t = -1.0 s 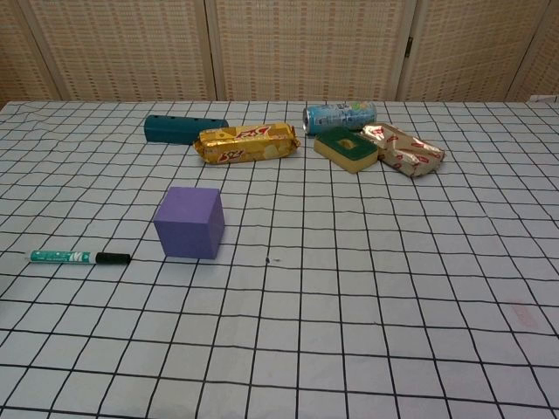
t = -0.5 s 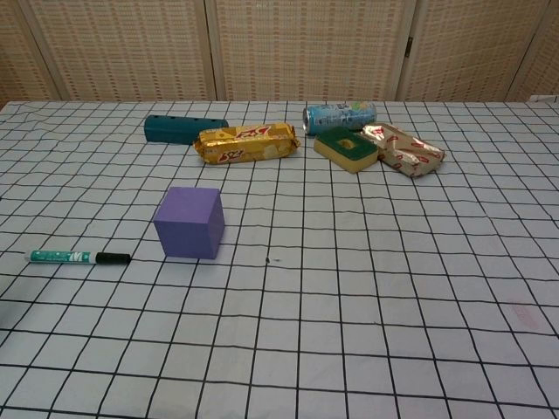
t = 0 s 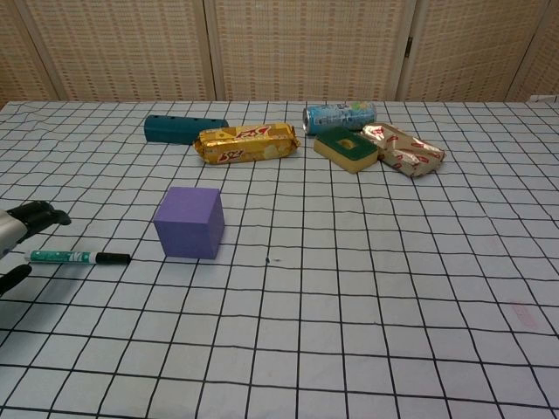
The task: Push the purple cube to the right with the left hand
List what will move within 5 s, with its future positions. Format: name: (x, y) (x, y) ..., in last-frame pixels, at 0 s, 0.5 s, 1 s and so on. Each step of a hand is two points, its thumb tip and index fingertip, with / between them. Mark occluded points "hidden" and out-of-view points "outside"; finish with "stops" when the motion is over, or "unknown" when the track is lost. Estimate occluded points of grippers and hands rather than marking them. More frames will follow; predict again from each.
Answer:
purple cube: (190, 222) (190, 222) (190, 222) (190, 222) (190, 222) (190, 222) (222, 226) (287, 238) (344, 252) (347, 252) (364, 252)
green marker with black cap: (78, 258) (78, 258) (75, 256) (67, 239) (57, 209) (92, 208) (150, 213) (212, 229) (261, 253) (252, 243) (284, 247)
left robot hand: (30, 268)/(69, 222) (59, 263)/(82, 237) (60, 261)/(75, 244) (54, 246)/(64, 232) (45, 218)/(53, 203) (80, 216)/(88, 201) (136, 221)/(144, 206) (196, 236)/(207, 220) (245, 260)/(259, 244) (235, 250)/(249, 234) (268, 254)/(286, 238)

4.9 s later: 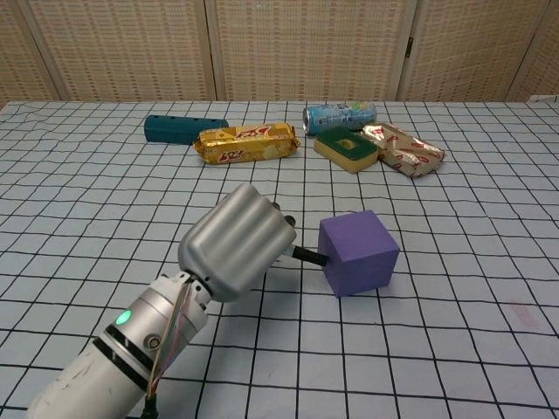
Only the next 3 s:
purple cube: (357, 252) (389, 250) (394, 249) stops
green marker with black cap: (277, 247) (313, 247) (273, 236) (99, 227) (33, 260) (52, 262) (52, 262)
left robot hand: (261, 254)/(278, 237) (298, 254)/(317, 238) (257, 243)/(274, 227) (82, 234)/(91, 219) (16, 270)/(26, 253) (17, 271)/(57, 239) outside

